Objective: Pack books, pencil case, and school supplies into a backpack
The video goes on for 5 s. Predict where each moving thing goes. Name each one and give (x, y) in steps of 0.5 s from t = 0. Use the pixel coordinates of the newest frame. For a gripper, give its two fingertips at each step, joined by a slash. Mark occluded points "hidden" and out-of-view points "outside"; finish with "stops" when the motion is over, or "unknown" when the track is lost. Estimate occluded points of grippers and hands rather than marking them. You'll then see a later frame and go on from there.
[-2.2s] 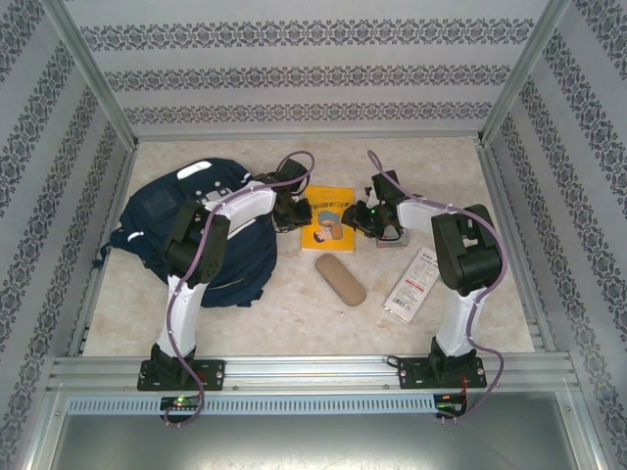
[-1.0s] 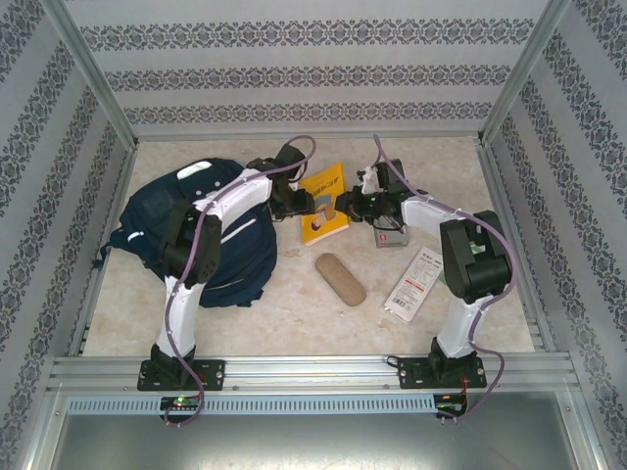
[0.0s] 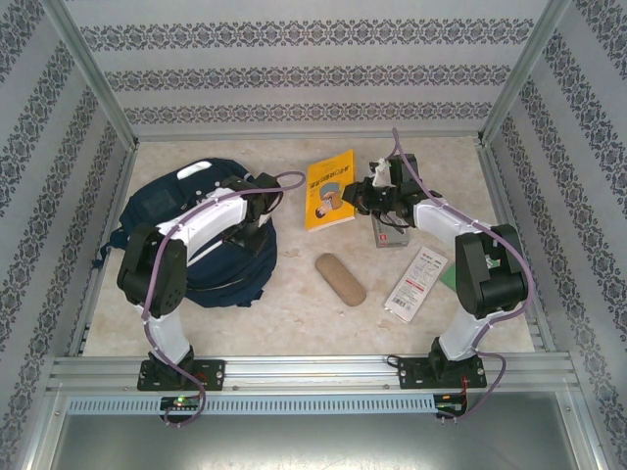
navy backpack: (199, 231) (219, 226) (239, 221) (241, 214) (242, 210) stops
yellow book: (330, 190) (332, 187) (334, 184) (305, 193) (282, 198) (285, 194) (287, 184) (268, 173) hidden hidden hidden
robot's left gripper: (239, 244)/(255, 252) (253, 234)/(254, 235) (281, 191)/(282, 191) (273, 178)/(274, 178) (267, 163)/(267, 163) (264, 162)/(265, 161) (257, 154)/(257, 153) stops
robot's right gripper: (340, 197)/(342, 199) (341, 197)/(343, 199) (344, 192)/(345, 194) (314, 199)/(316, 201) (287, 207)/(288, 209) (288, 201)/(289, 204) (303, 192)/(304, 195) (262, 188)/(263, 191) (242, 203)/(246, 210) (258, 205)/(264, 212) (254, 213)/(257, 217)

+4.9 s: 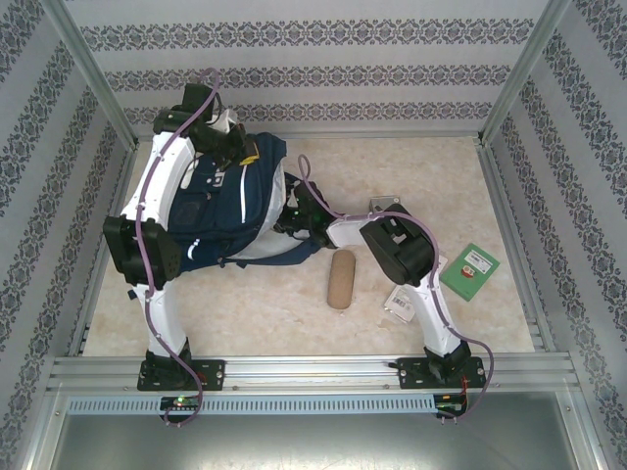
grey rectangular stationery box: (389, 221) (389, 221) (389, 221) (389, 221) (389, 221) (388, 222) (378, 220) (347, 207) (317, 207) (287, 208) (284, 208)
robot's left gripper: (260, 155)/(260, 155) (260, 161)/(260, 160) (265, 165)/(266, 165) (270, 170)/(271, 169) (271, 170)/(271, 169) (271, 170)/(271, 169) (270, 167)/(271, 167) (269, 162)/(270, 161) stops
robot's right gripper: (256, 213)/(260, 217) (274, 210)/(280, 216) (335, 194)/(350, 202) (387, 223)/(410, 234) (377, 228)/(410, 230) (375, 232)/(405, 231) (370, 232)/(396, 231) (325, 217)/(349, 221) (283, 207)/(304, 216) (262, 211)/(287, 220) (268, 211)/(297, 218)

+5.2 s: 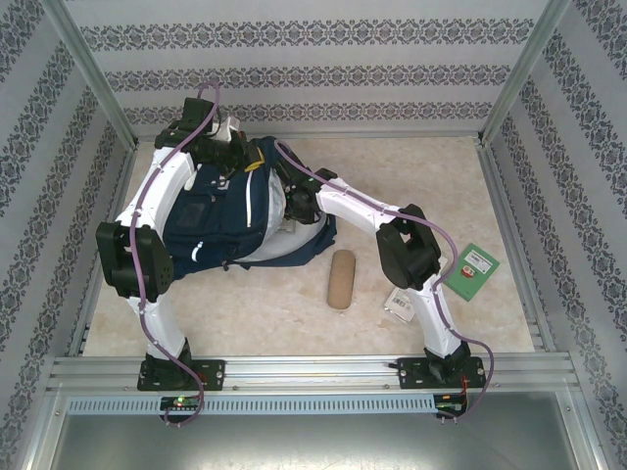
navy backpack: (242, 207) (242, 208) (241, 214) stops
small green book: (469, 272) (469, 272) (469, 272) (469, 272) (448, 253) (426, 234) (405, 215) stops
flat white stationery packet: (415, 284) (415, 284) (415, 284) (415, 284) (408, 280) (400, 277) (392, 273) stops
robot's left gripper: (266, 160)/(266, 159) (266, 163)/(266, 162) (267, 176)/(267, 175) (266, 181)/(275, 173) (264, 180)/(276, 170) (264, 181)/(277, 170) (311, 198)/(325, 189) (358, 209)/(374, 203) (377, 216)/(392, 212) (378, 215)/(391, 210) (381, 209)/(390, 202)
robot's right gripper: (264, 209)/(295, 217) (279, 206)/(310, 214) (362, 209)/(392, 225) (450, 237)/(474, 264) (445, 239)/(468, 264) (395, 204)/(418, 224) (376, 188)/(399, 207) (416, 200)/(436, 215) (416, 210)/(432, 221) (407, 211)/(424, 221) (408, 212)/(425, 222)

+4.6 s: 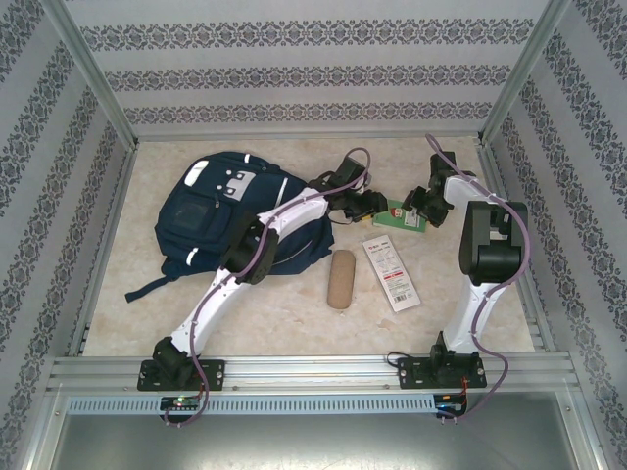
small green book: (400, 215) (403, 212) (404, 211) (402, 213) (403, 219) (406, 225) (408, 227) (404, 225) (397, 222) (390, 219) (387, 219)
robot's left gripper: (378, 216)/(390, 211) (383, 205)/(391, 197) (386, 201)/(394, 194) (381, 207)/(389, 198) (390, 191)/(393, 180) (384, 217)/(392, 210) (383, 217)/(392, 211) (383, 214)/(393, 209) (374, 213)/(385, 208) (369, 207)/(382, 203) (366, 204)/(379, 200)
robot's right gripper: (407, 211)/(424, 221) (408, 212)/(426, 222) (408, 211)/(425, 222) (406, 217)/(423, 229) (399, 216)/(414, 229) (393, 211)/(408, 223) (425, 216)/(434, 224) (427, 231)/(436, 238) (412, 224)/(419, 230) (408, 223)/(414, 228) (406, 222)/(412, 227)

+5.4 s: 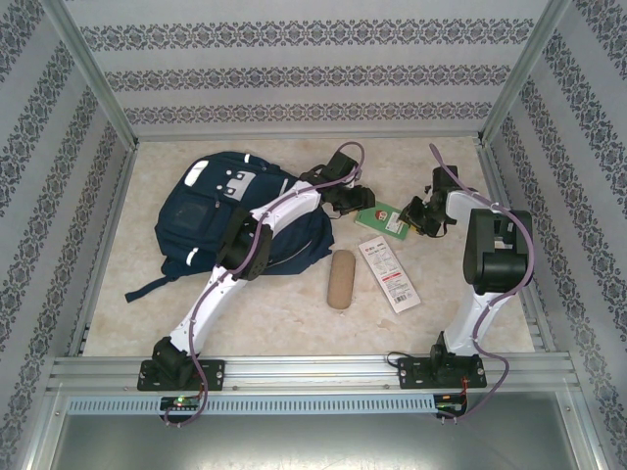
small green book: (384, 219) (390, 218) (392, 213) (392, 212) (394, 210) (393, 218) (383, 210) (371, 197) (366, 186) (365, 177) (366, 177)
robot's left gripper: (365, 210)/(377, 206) (372, 207)/(380, 200) (375, 200)/(382, 192) (378, 196)/(382, 185) (382, 193)/(390, 181) (390, 216)/(402, 211) (383, 219)/(388, 217) (370, 210)/(374, 207) (353, 183)/(355, 180) (356, 181)/(358, 177) (356, 180)/(358, 176)
robot's right gripper: (402, 222)/(408, 226) (405, 223)/(412, 228) (406, 222)/(413, 227) (406, 221)/(413, 226) (406, 220)/(412, 226) (399, 217)/(406, 222) (398, 216)/(405, 221) (398, 200)/(412, 213) (378, 178)/(387, 196) (369, 172)/(373, 189) (371, 171)/(375, 193)

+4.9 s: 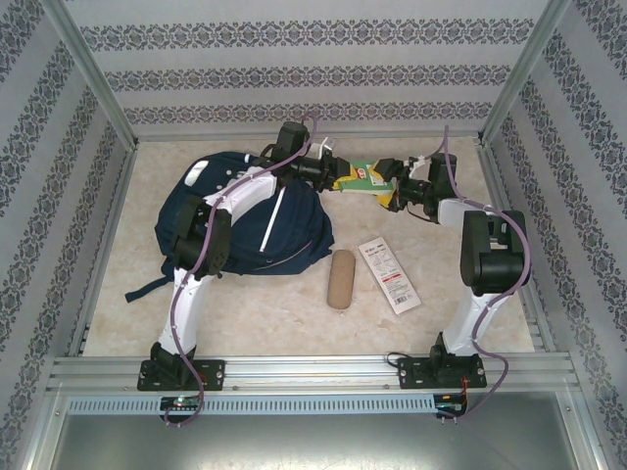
small green book: (365, 177) (363, 179) (360, 187) (360, 191) (360, 192) (357, 193) (337, 196) (309, 203) hidden hidden hidden
robot's left gripper: (356, 180)/(358, 176) (355, 184)/(357, 180) (341, 192)/(351, 183) (299, 188)/(315, 187) (293, 210)/(306, 214) (297, 211)/(298, 211) (282, 175)/(282, 175) (276, 162)/(277, 162) (278, 155)/(279, 155) stops
robot's right gripper: (370, 171)/(374, 192) (372, 172)/(374, 187) (374, 176)/(374, 179) (380, 183)/(380, 185) (380, 185)/(380, 188) (373, 185)/(374, 188) (354, 188)/(355, 190) (314, 191)/(315, 193) (273, 189)/(274, 191) (268, 181)/(277, 195) (287, 184)/(290, 189)

